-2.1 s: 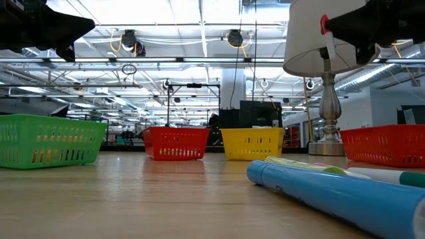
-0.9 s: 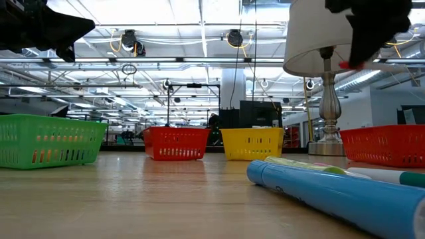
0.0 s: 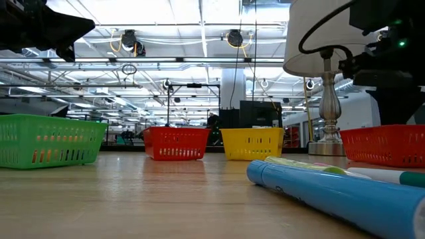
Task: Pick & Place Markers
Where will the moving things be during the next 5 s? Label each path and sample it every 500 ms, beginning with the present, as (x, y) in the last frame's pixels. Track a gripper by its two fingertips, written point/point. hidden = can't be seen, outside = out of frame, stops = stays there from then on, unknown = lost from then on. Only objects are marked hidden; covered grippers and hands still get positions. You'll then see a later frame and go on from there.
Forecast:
robot's left gripper: (93, 24)/(92, 23) (93, 27)/(92, 26) (93, 27)/(91, 26) (94, 26)/(93, 26) (88, 19)/(86, 17) (79, 50)/(77, 49) (75, 50)/(72, 49) (140, 36)/(134, 29) (271, 101)/(252, 103) (265, 137)/(232, 145) (291, 120)/(255, 133)
robot's right gripper: (386, 139)/(390, 138) (340, 79)/(343, 82) outside outside outside outside outside outside outside stops

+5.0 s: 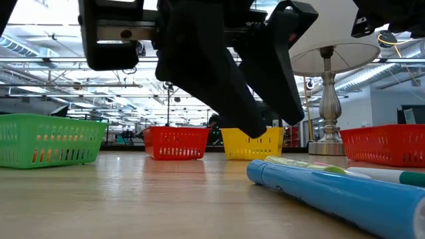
blue marker: (342, 196) (341, 196) (341, 175) (312, 105) hidden hidden (82, 11) (86, 11) (102, 20) (74, 55) (47, 89)
robot's left gripper: (290, 120)/(254, 133) (277, 166)/(242, 182) (259, 180)/(247, 185) (223, 85)/(211, 87) outside outside (83, 18)/(77, 14) (82, 19)/(76, 15) (100, 29)/(97, 25) (62, 74)/(57, 72) (22, 103)/(18, 103)
robot's right gripper: outside (356, 1)/(356, 1) (356, 0)/(356, 0) (356, 1)/(356, 1) (356, 2)/(356, 2) (356, 2)/(356, 2) (356, 5)/(356, 5) (356, 5)/(356, 5) (357, 5)/(357, 5) stops

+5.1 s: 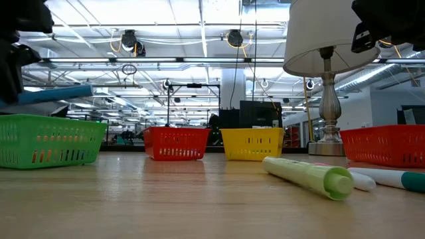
blue marker: (42, 96) (48, 114) (55, 132) (56, 135) stops
robot's left gripper: (21, 104)/(16, 103) outside (42, 88)/(15, 86) (62, 17)/(59, 16) (56, 10)/(55, 10) (53, 23)/(53, 23) (46, 22)/(45, 22) (54, 25)/(53, 24) (58, 19)/(52, 16) (67, 13)/(66, 13) (71, 19)/(66, 16)
robot's right gripper: (357, 8)/(357, 8) (357, 8)/(357, 8) (357, 8)/(357, 8) (357, 7)/(357, 7) (358, 2)/(358, 2) (356, 7)/(356, 7) (351, 21)/(351, 21) (319, 43)/(319, 43) (288, 15)/(288, 15) (248, 7)/(248, 7) (252, 113)/(263, 119)

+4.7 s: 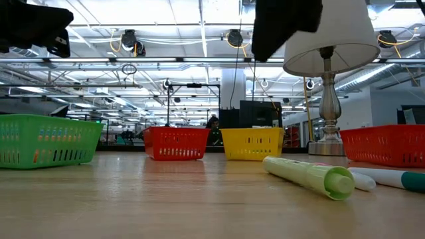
yellow-green highlighter: (310, 176) (310, 176) (343, 175) (316, 165) (294, 156) hidden (322, 20) (325, 48) (321, 73) (275, 67) (224, 56)
white marker with green cap: (394, 178) (394, 178) (397, 179) (410, 174) (420, 171) stops
robot's left gripper: (70, 15)/(66, 13) (71, 23)/(66, 21) (71, 23)/(66, 21) (71, 24)/(66, 22) (71, 27)/(66, 25) (71, 26)/(66, 24) (71, 25)/(66, 23) (71, 25)/(66, 23) (71, 25)/(66, 23) (74, 28)/(70, 25) (74, 29)/(70, 27)
robot's right gripper: (252, 64)/(254, 68) (249, 137)/(266, 142) (278, 181)/(293, 183) (281, 192)/(286, 192) (217, 127)/(220, 130) outside outside (317, 25)/(315, 29) (307, 46)/(306, 50) (254, 39)/(254, 42) (211, 51)/(212, 53)

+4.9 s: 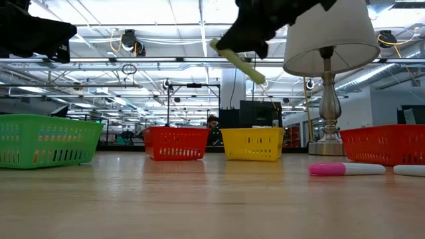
yellow-green highlighter: (238, 62) (167, 32) (71, 49) (54, 76) (58, 81) (62, 86) (58, 118) (54, 136) stops
robot's left gripper: (74, 29)/(70, 27) (76, 30)/(71, 28) (77, 7)/(73, 4) (76, 2)/outside (76, 2)/outside (76, 2)/outside (76, 1)/outside (76, 2)/outside (76, 3)/(72, 0) (81, 15)/(78, 13) (83, 18)/(80, 16)
robot's right gripper: (219, 50)/(220, 53) (153, 17)/(154, 22) (57, 25)/(61, 30) (41, 47)/(45, 51) (44, 53)/(49, 57) (44, 57)/(50, 62) (43, 67)/(56, 76) outside outside outside outside

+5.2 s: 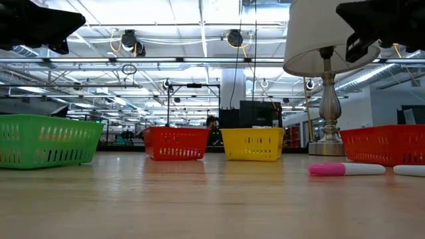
white marker with pink cap: (347, 169) (347, 169) (347, 169) (347, 169) (347, 169) (347, 169) (347, 169) (347, 169) (347, 169) (327, 135) (303, 91)
robot's right gripper: (341, 6)/(341, 6) (334, 26)/(334, 26) (335, 23)/(335, 23) outside (340, 54)/(340, 54) (341, 55)/(341, 55) (294, 43)/(294, 43) (328, 133)/(306, 130) (361, 179)/(332, 168) (356, 196)/(343, 190) (317, 170)/(315, 169)

